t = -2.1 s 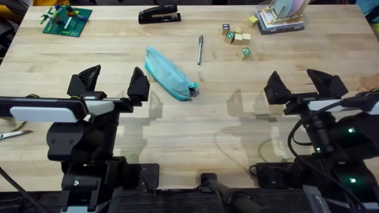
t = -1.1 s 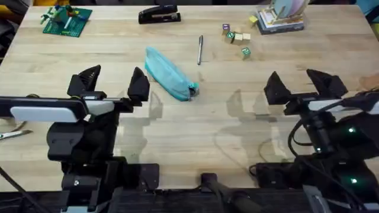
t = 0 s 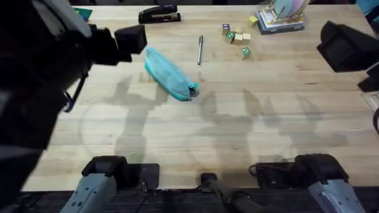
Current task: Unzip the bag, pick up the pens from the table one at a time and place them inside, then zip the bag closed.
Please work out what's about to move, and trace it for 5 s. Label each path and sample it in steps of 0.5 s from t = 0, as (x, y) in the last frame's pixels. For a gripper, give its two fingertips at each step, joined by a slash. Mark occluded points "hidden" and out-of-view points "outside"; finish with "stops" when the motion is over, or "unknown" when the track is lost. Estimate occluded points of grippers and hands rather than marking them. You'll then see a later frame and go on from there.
robot's left gripper: (97, 26)/(135, 28) (112, 22)/(146, 36) (120, 18)/(144, 42) (133, 20)/(146, 49) (143, 23)/(153, 51) (147, 33)/(155, 58) (152, 42)/(159, 65) (152, 42)/(159, 66) (155, 49)/(158, 60) (157, 54)/(157, 54) (157, 54)/(157, 54)
robot's right gripper: (332, 21)/(378, 22) (326, 20)/(370, 21) (317, 31)/(358, 31) (316, 32)/(357, 32) (317, 31)/(356, 33) (317, 31)/(356, 33) (317, 31)/(356, 33) (317, 31)/(356, 33) (313, 36)/(352, 38) (314, 35)/(352, 38) (299, 36)/(321, 47)

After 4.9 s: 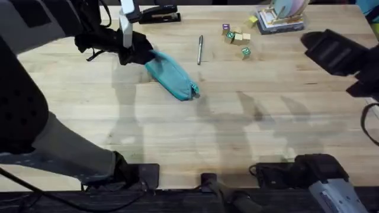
robot's right gripper: (307, 34)/(333, 44) (284, 43)/(301, 52) (233, 67)/(253, 71) (198, 80)/(222, 79) (192, 85)/(216, 85) (186, 86)/(206, 85) (192, 87)/(199, 86) (194, 79)/(197, 79) (196, 76)/(197, 76) (191, 61)/(191, 61) (184, 60)/(184, 60)

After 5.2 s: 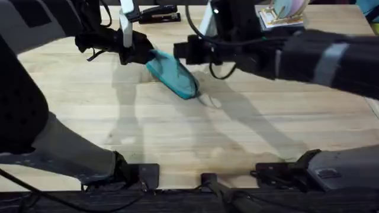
robot's left gripper: (158, 54)/(158, 54) (158, 54)/(158, 54) (157, 53)/(157, 53) (157, 54)/(157, 54) (155, 41)/(162, 65) (152, 45)/(158, 68) (111, 27)/(127, 56) (105, 21)/(123, 54) stops
robot's right gripper: (177, 52)/(177, 52) (164, 42)/(165, 42) (161, 42)/(161, 42) (167, 38)/(193, 32) (183, 27)/(212, 16) (181, 29)/(209, 17) (177, 45)/(183, 42) (174, 54)/(174, 54) (170, 58)/(170, 58) (173, 69)/(173, 69) (159, 74)/(180, 64)

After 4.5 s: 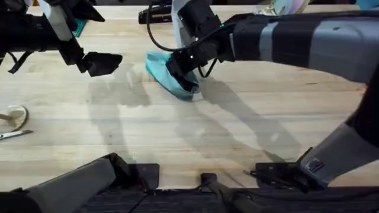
silver pen: hidden hidden hidden (200, 50) (200, 50) (200, 50) (200, 50) (201, 50) (202, 30) (200, 34) (197, 44)
robot's right gripper: (173, 69)/(173, 69) (159, 74)/(180, 64) (157, 55)/(180, 44) (190, 20)/(220, 18) (194, 20)/(222, 25) (192, 49)/(215, 51) (199, 53)/(210, 54) (204, 53)/(204, 53) (202, 40)/(202, 40) (212, 7)/(212, 7) (202, 47)/(202, 47)

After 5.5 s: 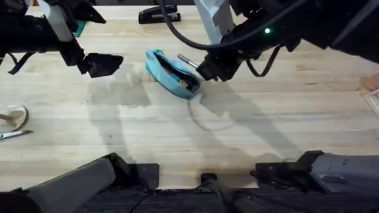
silver pen: (198, 68) (186, 73) (178, 77) (176, 77) (175, 76) stops
robot's left gripper: (107, 23)/(124, 55) (107, 24)/(124, 56) (107, 24)/(124, 56) (107, 24)/(124, 56) (107, 24)/(124, 56) (107, 24)/(124, 56) (107, 23)/(124, 56) (107, 23)/(124, 56) (119, 27)/(129, 58) (140, 33)/(147, 61) (145, 38)/(151, 65)
robot's right gripper: (202, 70)/(202, 70) (195, 86)/(195, 85) (183, 80)/(183, 80) (171, 74)/(172, 73) (163, 83)/(176, 65) (162, 84)/(177, 63) (158, 69)/(176, 46) (150, 53)/(176, 37) (150, 52)/(176, 38) (150, 52)/(177, 38) (147, 48)/(175, 37)

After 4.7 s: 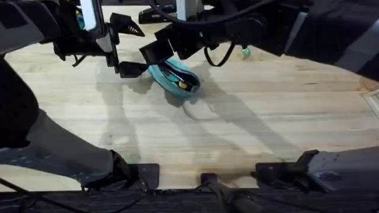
robot's right gripper: (150, 52)/(177, 38) (145, 51)/(174, 47) (144, 42)/(172, 46) (147, 44)/(173, 52) (147, 45)/(172, 54) (155, 48)/(167, 52) (161, 49)/(161, 49) (161, 44)/(161, 44) (157, 30)/(158, 30) (145, 16)/(165, 22) (140, 27)/(170, 32)

